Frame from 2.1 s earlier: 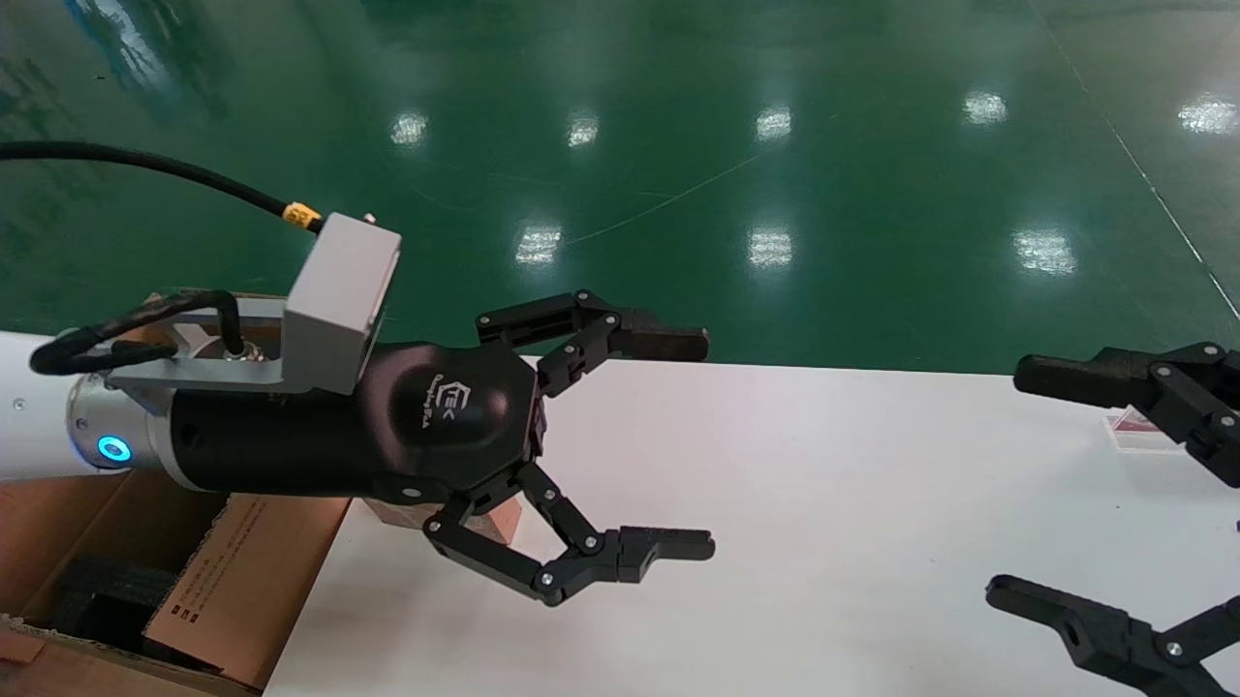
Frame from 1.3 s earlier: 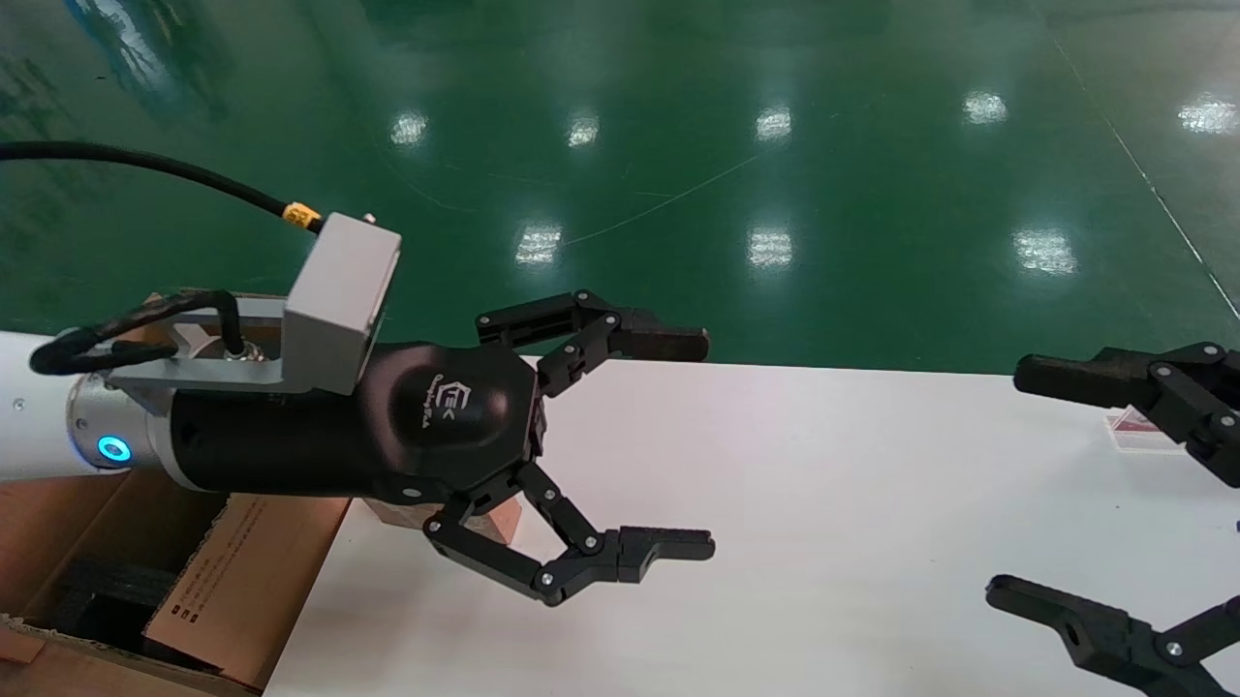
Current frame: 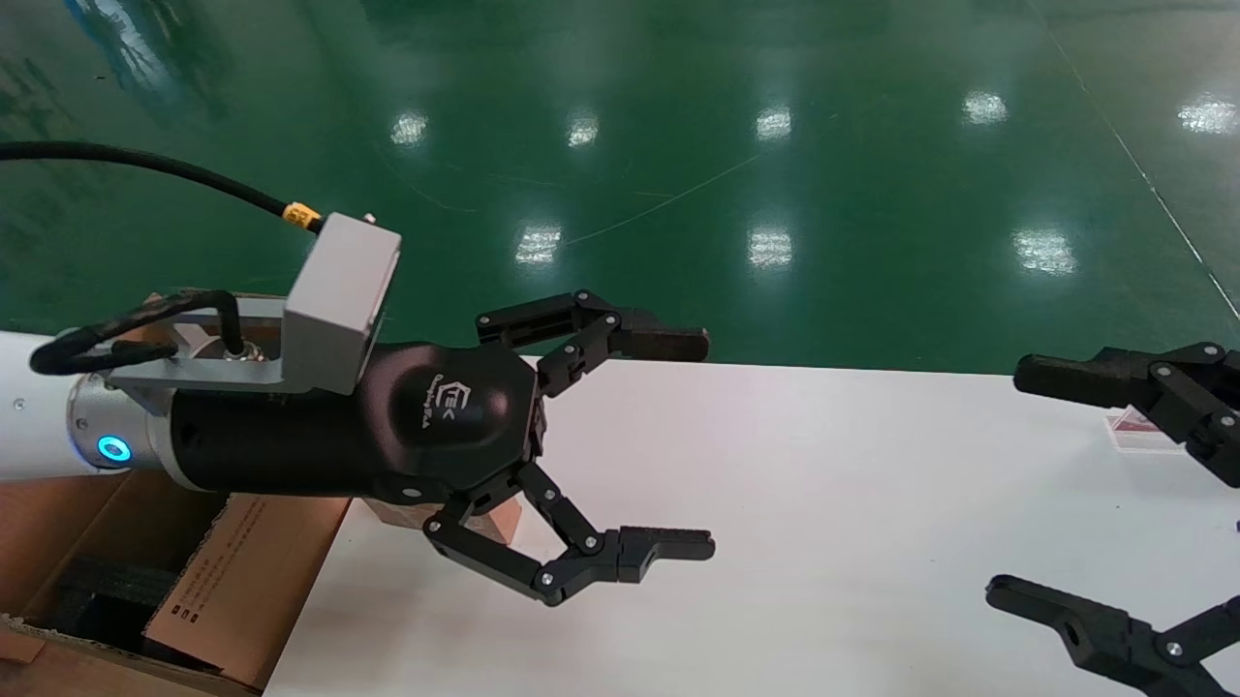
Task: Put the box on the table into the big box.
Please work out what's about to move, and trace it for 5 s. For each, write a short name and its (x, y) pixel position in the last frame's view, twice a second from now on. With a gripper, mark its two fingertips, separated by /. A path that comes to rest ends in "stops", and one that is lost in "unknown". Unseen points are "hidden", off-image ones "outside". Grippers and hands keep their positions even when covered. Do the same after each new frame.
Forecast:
left gripper: (707, 345)/(713, 546) (707, 345)/(713, 546) (708, 345)/(714, 542) (696, 355)/(702, 543) (678, 372)/(684, 549) (643, 379)/(649, 534) (575, 383)/(587, 509) (480, 356)/(498, 457) (420, 359)/(432, 457) (398, 357)/(412, 449) (405, 367)/(417, 458)

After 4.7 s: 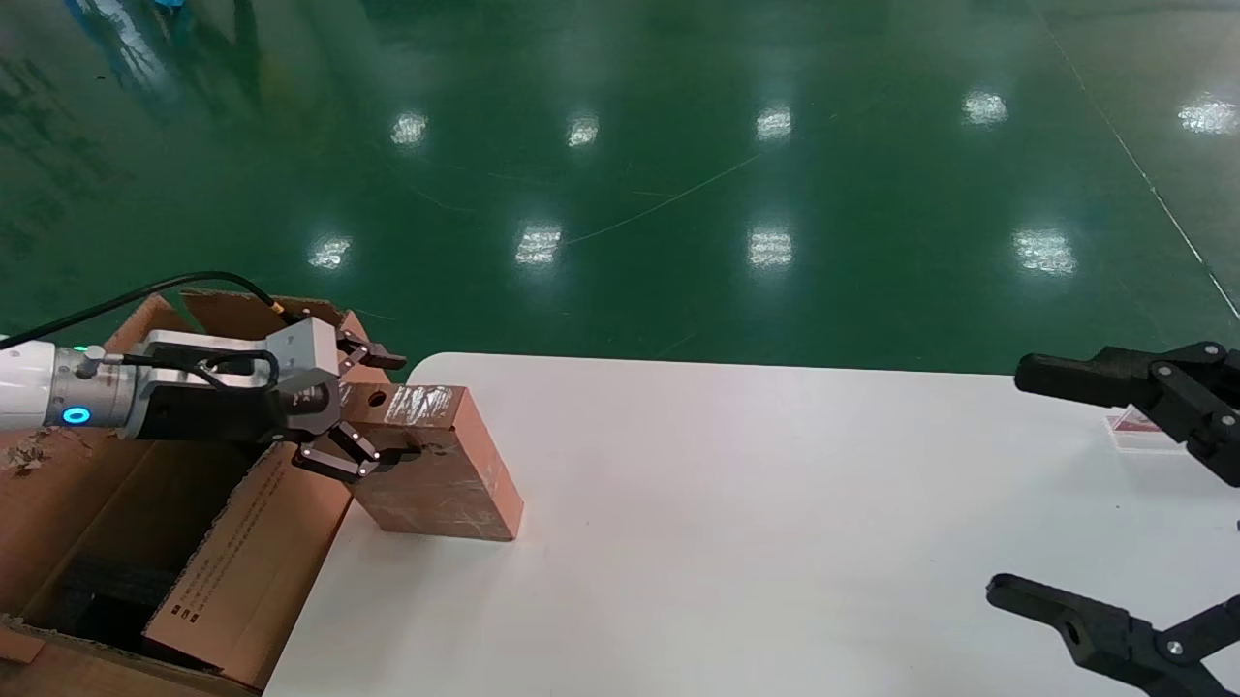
small brown cardboard box: (424, 459) (426, 461) (433, 444) (439, 427) (401, 369) (333, 283) (223, 238) (134, 319) (119, 390) (102, 445) (106, 437)
left gripper: (405, 362)/(418, 453) (405, 370)/(417, 461) (404, 365)/(424, 441) (403, 360)/(431, 420) (359, 310)/(392, 354) (287, 228)/(322, 257) (167, 184)/(205, 209) (81, 267)/(120, 292) (73, 338)/(110, 362) (60, 394)/(97, 417) (65, 387)/(103, 410)
right gripper: (1015, 374)/(988, 590) (1011, 376)/(984, 587) (992, 402)/(973, 543) (973, 429)/(962, 500) (964, 445)/(958, 476) stops

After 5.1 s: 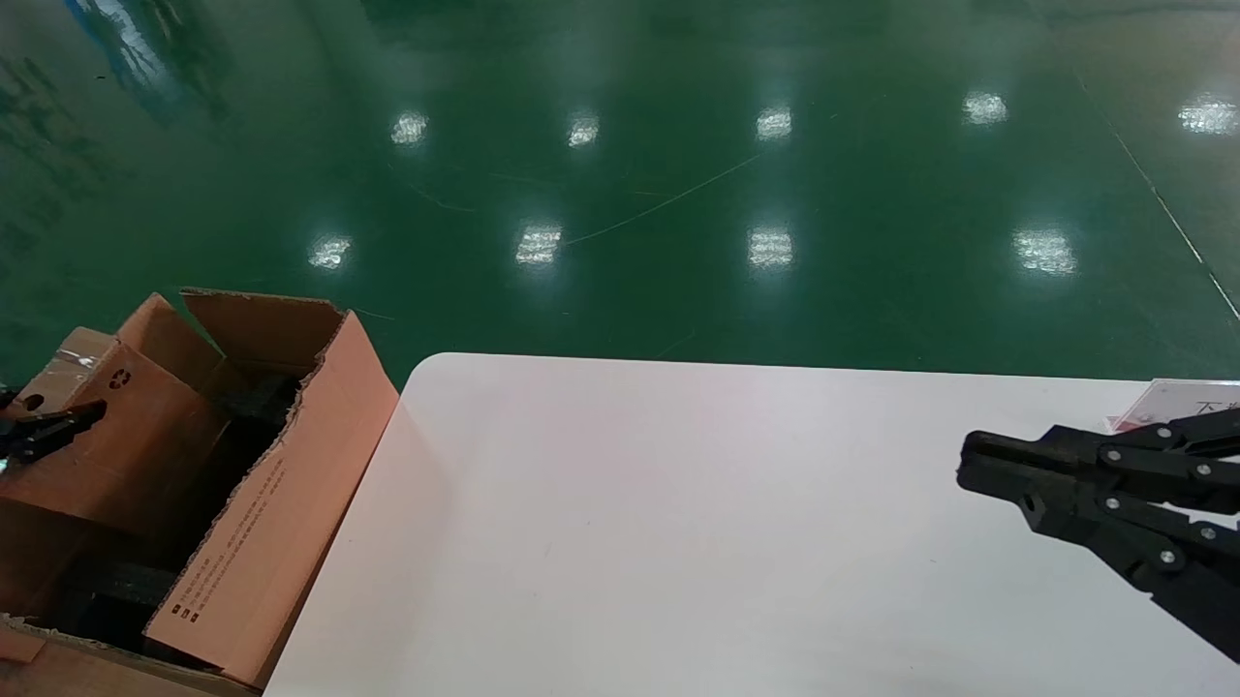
small brown cardboard box: (108, 436) (120, 441) (110, 451) (120, 469) (132, 480) (139, 488) (137, 484) (144, 475) (178, 495) (196, 509) (196, 509)
left gripper: (68, 385)/(107, 409) (85, 393)/(124, 416) (72, 405)/(110, 428) (79, 424)/(118, 445) (95, 438)/(134, 459) (103, 447)/(141, 469) (100, 446)/(139, 467) (80, 448)/(139, 473) (60, 449)/(144, 474) (128, 409)/(210, 442) (251, 342)/(314, 393)
right gripper: (963, 447)/(957, 472) (971, 414)/(953, 511) (998, 383)/(971, 565) (1015, 374)/(986, 589) stops

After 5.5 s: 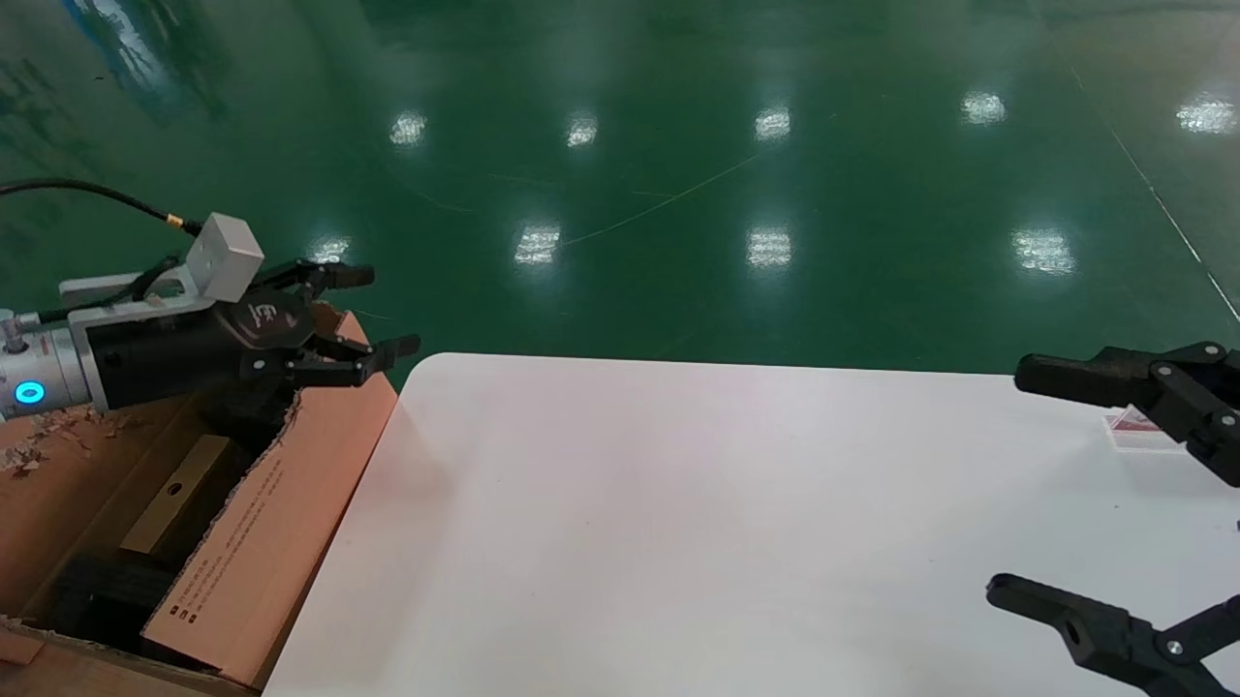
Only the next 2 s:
left gripper: (374, 275)/(418, 343) (437, 239)/(479, 321) (512, 220)/(548, 321) (633, 278)/(653, 431) (732, 378)/(730, 604)

